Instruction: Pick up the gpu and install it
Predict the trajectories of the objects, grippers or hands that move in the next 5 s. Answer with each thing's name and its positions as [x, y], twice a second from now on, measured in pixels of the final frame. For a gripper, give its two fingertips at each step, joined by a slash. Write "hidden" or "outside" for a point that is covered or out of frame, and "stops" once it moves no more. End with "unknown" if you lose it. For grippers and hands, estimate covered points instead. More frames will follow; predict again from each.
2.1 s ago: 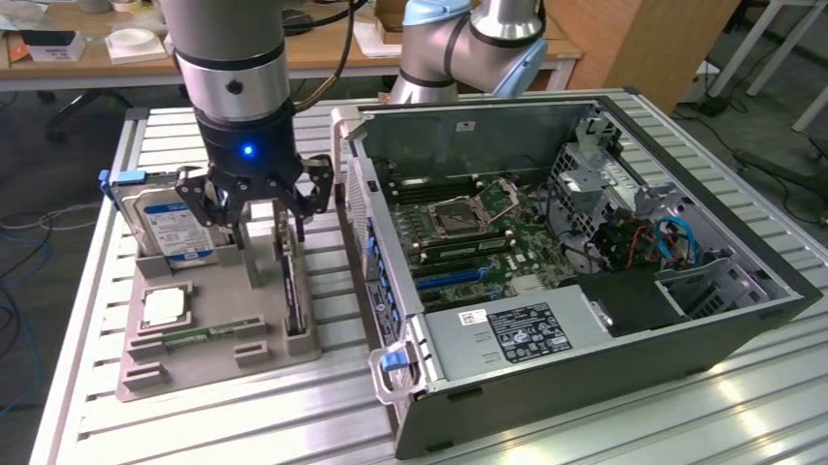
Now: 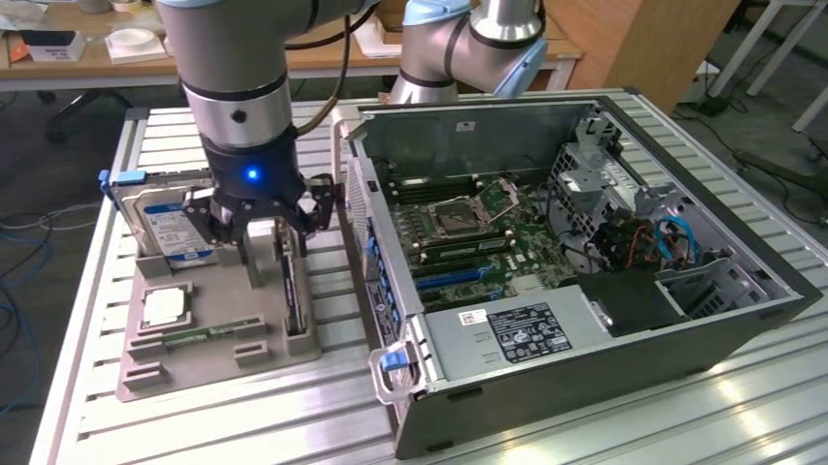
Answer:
gripper: [302, 254]/[250, 261] [304, 256]/[252, 263] [305, 259]/[254, 266] [306, 262]/[255, 268] [306, 265]/[256, 270] [308, 267]/[258, 272] [309, 271]/[259, 276] [311, 273]/[262, 278] [313, 274]/[265, 280] stops

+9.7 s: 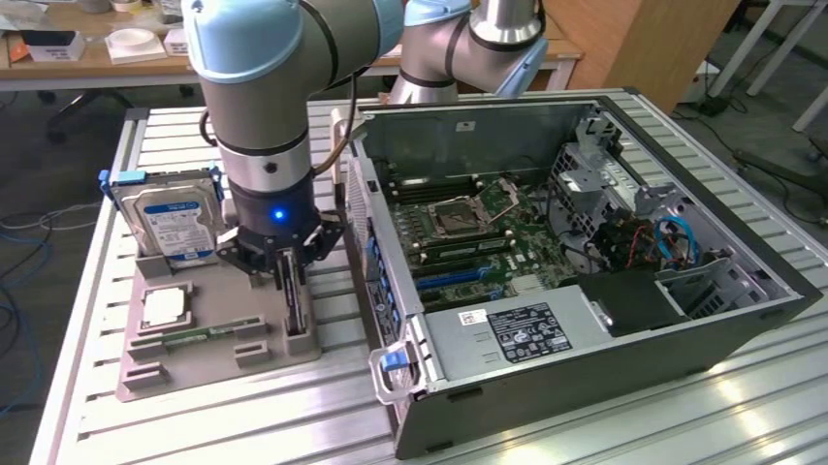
graphics card: [290, 279] [291, 279] [291, 279] [291, 279] [291, 279] [291, 278] [291, 276] [291, 274] [291, 270] [290, 266] [289, 262]

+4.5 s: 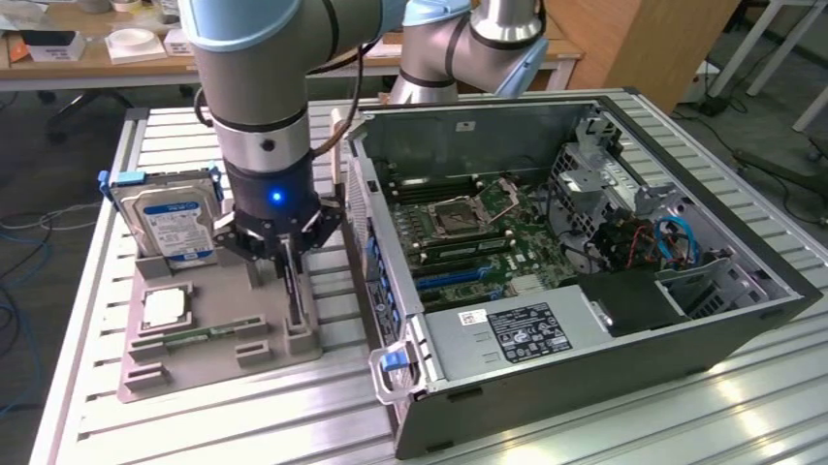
graphics card: [290, 266] [289, 262] [288, 258] [287, 256] [287, 256] [287, 255] [287, 254] stops
gripper: [297, 270]/[282, 273] [296, 266]/[282, 269] [296, 262]/[281, 265] [295, 261]/[280, 264] [295, 261]/[280, 264] [295, 260]/[280, 264] [295, 260]/[280, 263] [295, 260]/[280, 263] [295, 260]/[280, 263] [295, 257]/[280, 260] [294, 253]/[279, 256]

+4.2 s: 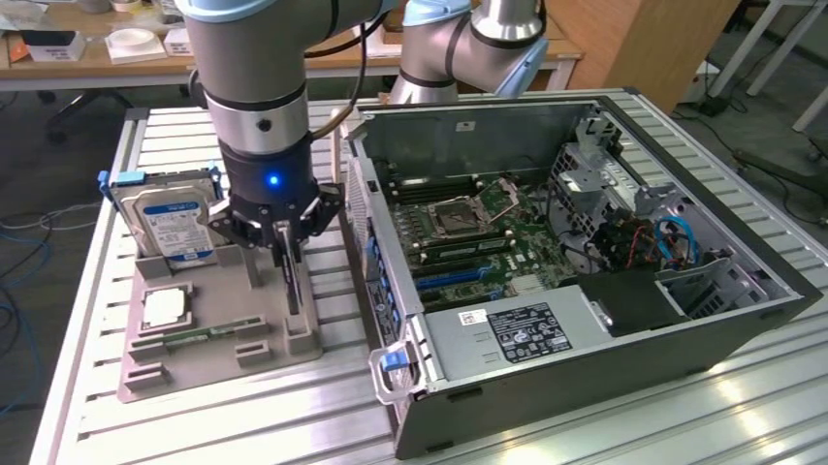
graphics card: [287, 253] [287, 250] [286, 246] [285, 242] [285, 239] [284, 236] [283, 233] [283, 230] stops
gripper: [295, 259]/[280, 262] [295, 256]/[280, 259] [294, 251]/[279, 254] [293, 248]/[278, 251] [293, 244]/[278, 247] [293, 241]/[277, 244] [292, 237]/[277, 240] [291, 235]/[276, 237] stops

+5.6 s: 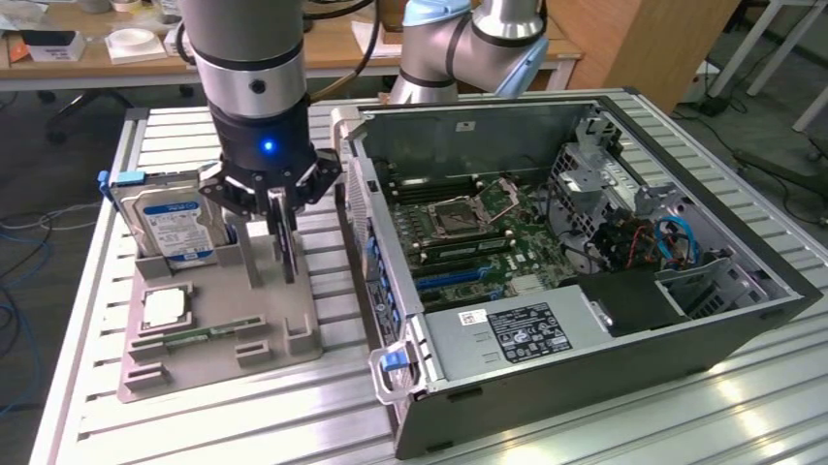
graphics card: [282, 222] [281, 219] [281, 216] [281, 212] [280, 209] [279, 205] [278, 201] [278, 198] [278, 195] stops
gripper: [290, 226]/[275, 229] [290, 224]/[274, 227] [289, 220]/[274, 223] [289, 217]/[273, 220] [289, 213]/[273, 216] [288, 210]/[272, 212] [287, 206]/[271, 209] [287, 203]/[271, 206] [287, 200]/[271, 203] stops

